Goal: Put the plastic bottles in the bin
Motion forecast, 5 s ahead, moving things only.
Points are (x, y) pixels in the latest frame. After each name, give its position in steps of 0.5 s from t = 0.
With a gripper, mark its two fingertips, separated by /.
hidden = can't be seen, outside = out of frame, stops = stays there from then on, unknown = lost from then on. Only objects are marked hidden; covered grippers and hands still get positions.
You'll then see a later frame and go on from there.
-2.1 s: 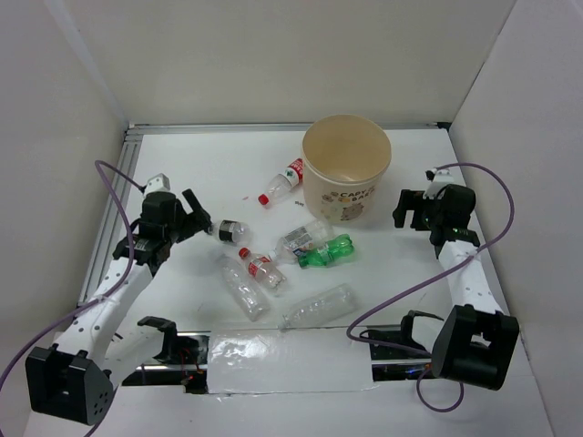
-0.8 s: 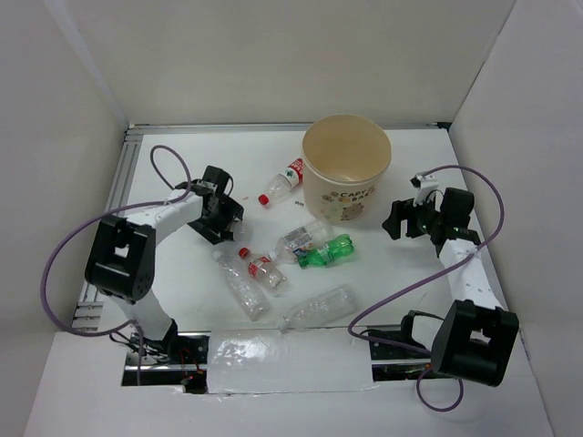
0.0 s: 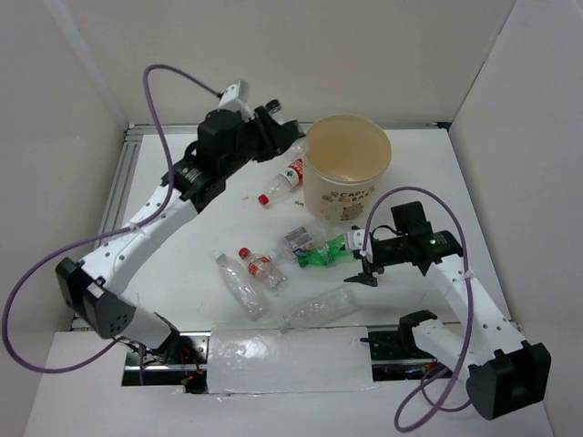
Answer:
small clear bottle with black label: (289, 130) (340, 143) hidden hidden hidden hidden hidden hidden hidden hidden hidden
clear unlabelled bottle: (320, 307) (320, 307) (317, 309) (313, 310) (311, 310) (302, 291) (306, 219) (330, 160) (338, 174) stops
clear unlabelled bottle: (242, 287) (242, 287) (242, 287) (242, 287) (242, 287) (242, 287) (242, 288) (242, 290) (241, 292) (266, 221) (326, 131)
robot's left gripper: (285, 139)/(297, 135) (327, 145)/(356, 144) (265, 167)/(298, 164) (215, 266)/(244, 254) (216, 279)/(244, 264) (217, 283)/(243, 268) (219, 285)/(246, 271) (224, 289)/(250, 276) (240, 287)/(248, 283) (253, 232)/(267, 229) (320, 132)/(335, 130)
robot's right gripper: (343, 280)/(340, 250) (333, 283)/(329, 253) (327, 299)/(318, 271) (326, 310)/(311, 284) (336, 325)/(322, 300) (326, 312)/(320, 292) (318, 231)/(322, 207) (347, 162)/(360, 143) (347, 171)/(364, 142) (348, 229)/(351, 216) (350, 259)/(352, 242)

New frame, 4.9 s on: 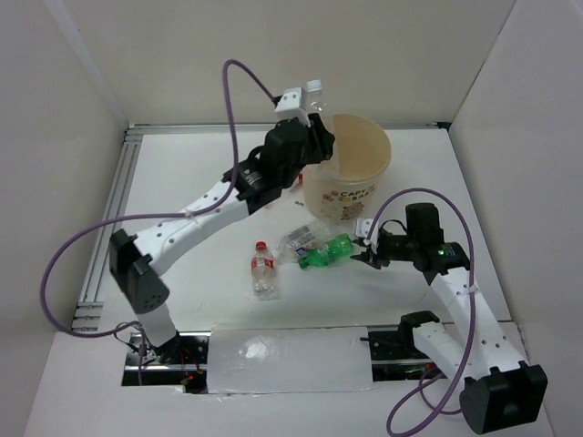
clear unlabelled bottle: (322, 130) (352, 133) (341, 159) stops
green bottle: (328, 252) (328, 252) (328, 255) (329, 268) (326, 196) (337, 177) hidden hidden hidden hidden hidden
small red-capped cola bottle: (263, 270) (263, 270) (263, 270) (263, 269) (264, 269) (264, 269) (265, 263) (309, 195) (357, 143) (369, 167) (369, 167)
clear bottle with white and blue label: (302, 240) (302, 240) (302, 240) (302, 240) (304, 240) (304, 240) (314, 242) stops
robot's left gripper: (317, 137)/(332, 135) (325, 126)/(356, 122) (258, 181)/(291, 181) (233, 250)/(263, 247) (234, 265)/(263, 263) (243, 270)/(272, 269) (259, 273)/(273, 274) (311, 168)/(328, 172) (328, 138)/(359, 144) (242, 182)/(274, 186) (216, 243)/(245, 243)
robot's right gripper: (350, 257)/(352, 242) (344, 277)/(345, 245) (335, 267)/(332, 237) (339, 275)/(333, 257) (325, 191)/(331, 167) (337, 166)/(355, 135) (344, 199)/(356, 170) (346, 259)/(355, 228) (346, 262)/(353, 229) (325, 262)/(322, 231) (314, 256)/(307, 231)

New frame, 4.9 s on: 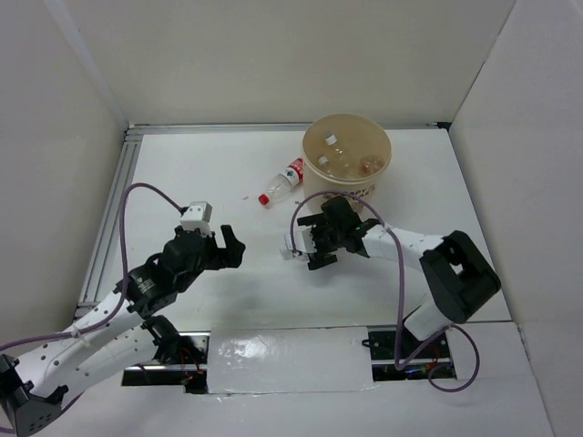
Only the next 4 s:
clear bottle with white and blue label: (314, 242) (308, 224) (314, 155) (326, 143) (325, 151) (323, 154) (323, 154) hidden hidden
tall red-capped bottle with red and white label: (286, 179) (286, 179) (286, 179) (286, 179) (287, 177) (283, 144) (312, 110) (370, 126) (353, 170)
robot's left gripper: (214, 244)/(244, 244) (217, 231)/(247, 235) (230, 217)/(257, 225) (258, 184)/(283, 196) (270, 187)/(286, 195) (252, 183)/(264, 187) (292, 133)/(306, 139) (349, 142)/(366, 149) (340, 138)/(369, 148)
robot's right gripper: (314, 255)/(308, 227) (309, 249)/(303, 229) (307, 163)/(314, 139) (332, 153)/(350, 125) (357, 176)/(378, 148) (360, 192)/(379, 168) (370, 206)/(374, 202) (366, 236)/(384, 214) (365, 240)/(386, 215)

